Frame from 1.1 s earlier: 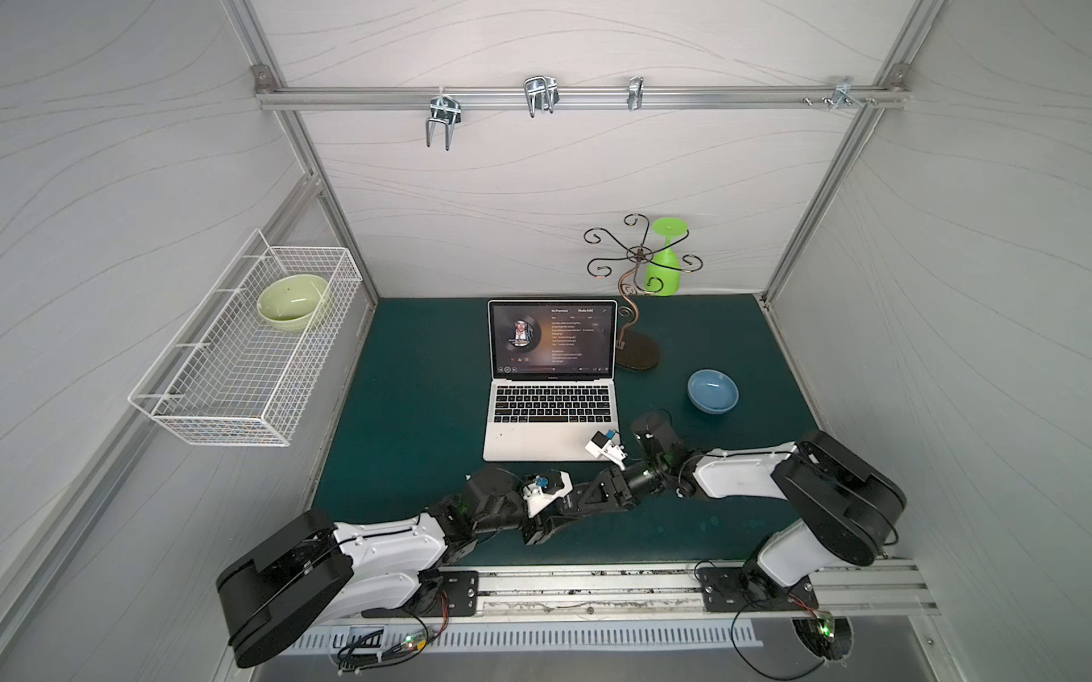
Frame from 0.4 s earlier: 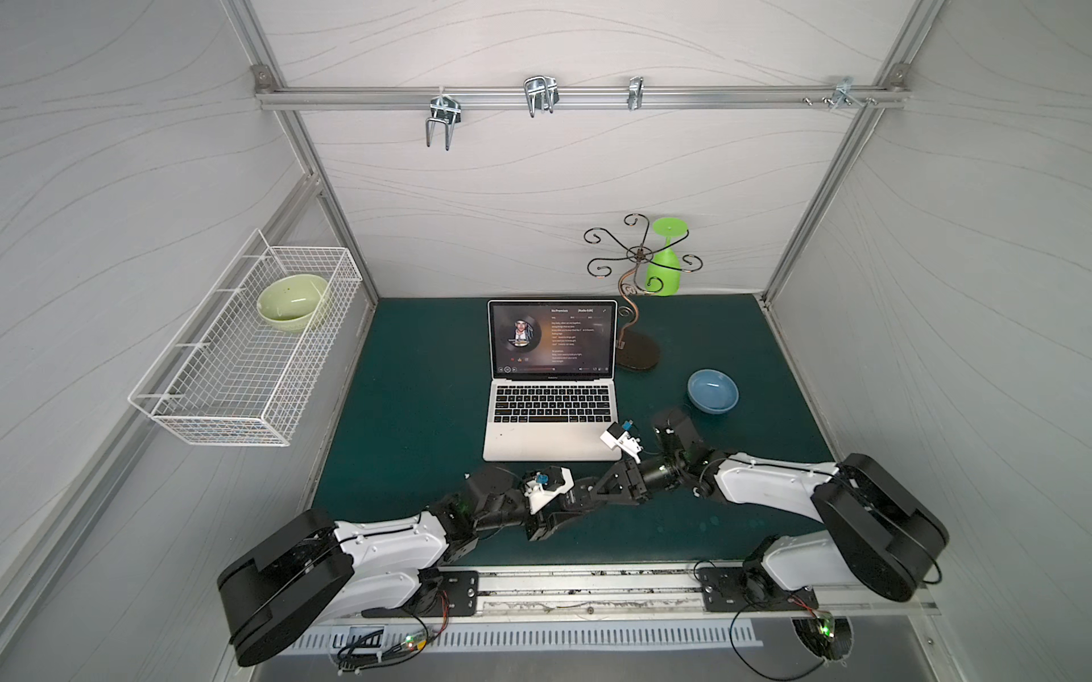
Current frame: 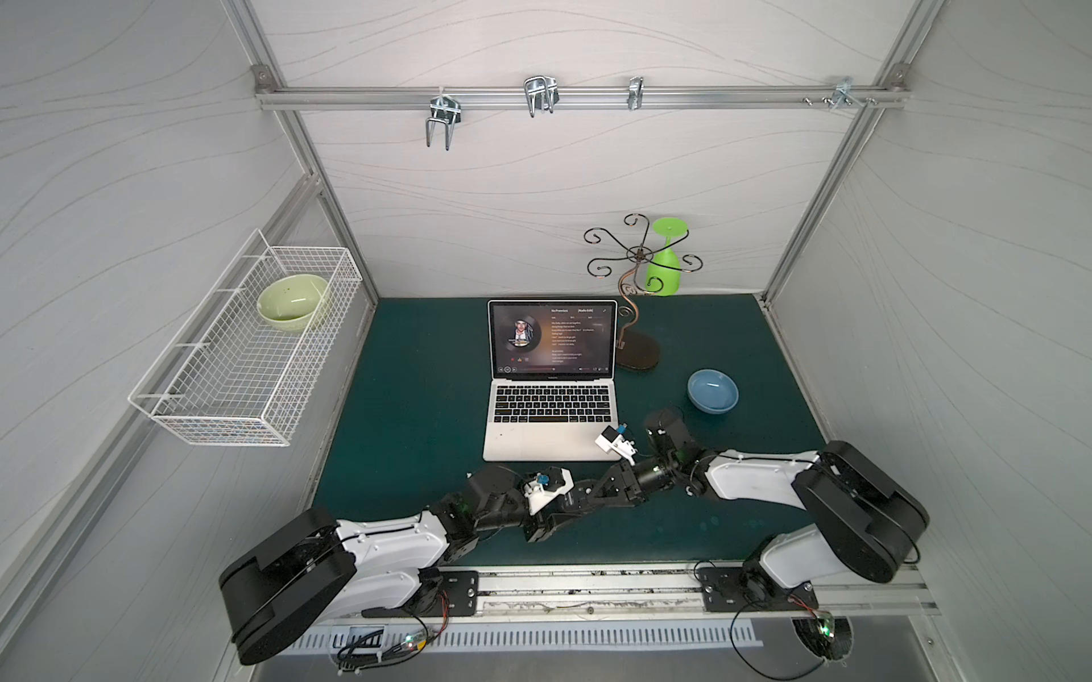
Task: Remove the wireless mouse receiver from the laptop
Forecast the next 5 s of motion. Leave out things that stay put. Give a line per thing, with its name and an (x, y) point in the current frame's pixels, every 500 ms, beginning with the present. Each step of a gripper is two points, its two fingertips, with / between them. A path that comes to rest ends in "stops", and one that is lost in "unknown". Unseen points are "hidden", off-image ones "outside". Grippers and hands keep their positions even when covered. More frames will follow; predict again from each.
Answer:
black wireless mouse: (584, 498) (575, 505) (572, 506) (570, 506) (577, 494) (584, 489) (595, 464) (617, 442) (628, 437) (639, 432) (642, 431)
left gripper: (582, 513)/(575, 494) (573, 518)/(568, 501) (572, 520)/(565, 501) (572, 520)/(565, 501) (578, 510)/(572, 491) (584, 506)/(577, 488) (585, 505)/(567, 500) (558, 475)/(543, 472) (525, 457)/(513, 446) (493, 440)/(482, 420) (473, 420)/(466, 399)
right gripper: (585, 488)/(592, 506) (577, 494)/(584, 513) (572, 496)/(580, 515) (570, 496)/(578, 515) (577, 484)/(584, 503) (584, 479)/(590, 500) (593, 455)/(596, 477) (620, 432)/(619, 451) (638, 425)/(642, 444) (655, 418)/(664, 436) (686, 397)/(691, 417)

